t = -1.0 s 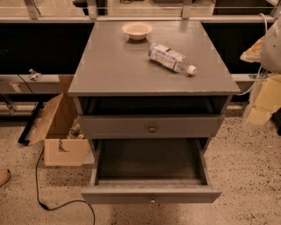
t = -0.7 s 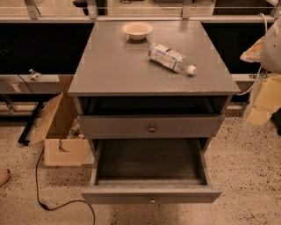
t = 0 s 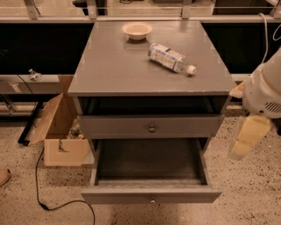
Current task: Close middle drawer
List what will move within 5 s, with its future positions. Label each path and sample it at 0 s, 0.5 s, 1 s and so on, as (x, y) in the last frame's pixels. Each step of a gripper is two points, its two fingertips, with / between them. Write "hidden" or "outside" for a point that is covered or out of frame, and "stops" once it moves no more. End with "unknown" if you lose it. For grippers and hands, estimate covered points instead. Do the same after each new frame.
robot gripper: (230, 94)/(234, 157) (219, 120)/(221, 179) (216, 128)/(218, 185) (196, 170)/(195, 196) (183, 199)/(184, 201) (181, 200)/(183, 203) (182, 200)/(184, 203) (184, 201)/(186, 204) (185, 200)/(186, 204) (184, 199)/(185, 203) (183, 196)/(184, 200)

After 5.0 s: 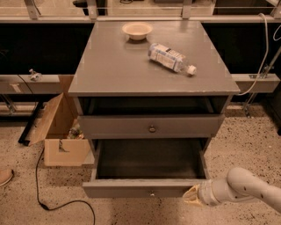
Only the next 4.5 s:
grey wooden drawer with knob: (151, 164) (151, 163) (151, 160) (151, 157) (151, 154) (150, 149) (150, 146) (150, 144) stops
robot gripper: (183, 196)/(184, 200) (184, 193)/(185, 196) (185, 188)/(186, 191) (185, 182)/(186, 184) (184, 175)/(185, 178) (184, 168)/(185, 170) (185, 162)/(186, 164) (186, 157)/(186, 160) (187, 156)/(187, 159) (190, 159)/(191, 161)

